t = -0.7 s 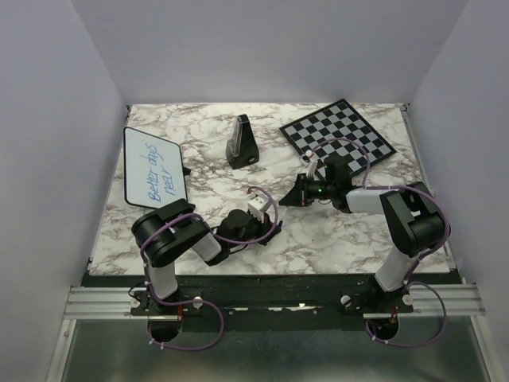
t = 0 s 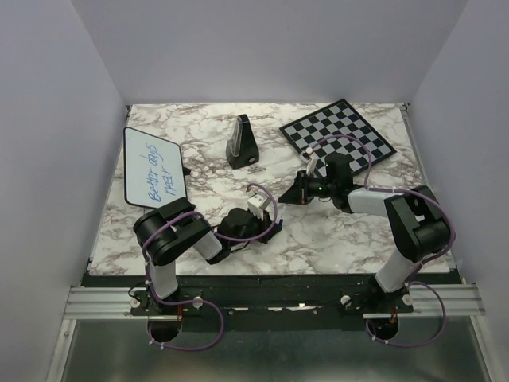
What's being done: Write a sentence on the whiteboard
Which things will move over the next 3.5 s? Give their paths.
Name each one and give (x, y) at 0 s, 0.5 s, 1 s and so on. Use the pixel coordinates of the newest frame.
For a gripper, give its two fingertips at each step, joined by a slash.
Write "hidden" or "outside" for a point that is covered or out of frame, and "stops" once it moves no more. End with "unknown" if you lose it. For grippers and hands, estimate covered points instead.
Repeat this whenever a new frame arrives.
white marker with blue cap: (284, 212) (284, 212) (284, 212) (282, 211) (279, 208) (274, 203) (270, 198) (270, 195)
robot's left gripper: (281, 226)/(281, 227) (281, 226)/(281, 226) (281, 225)/(281, 226) (280, 224)/(281, 224) (277, 220)/(277, 221) (272, 215)/(273, 215) (269, 212)/(270, 212) (270, 217)/(272, 218)
robot's right gripper: (279, 200)/(279, 200) (279, 201)/(280, 201) (279, 204)/(280, 204) (275, 210)/(276, 209) (270, 208)/(271, 208) (264, 205)/(265, 204) (262, 208)/(270, 204) (286, 182)/(296, 176)

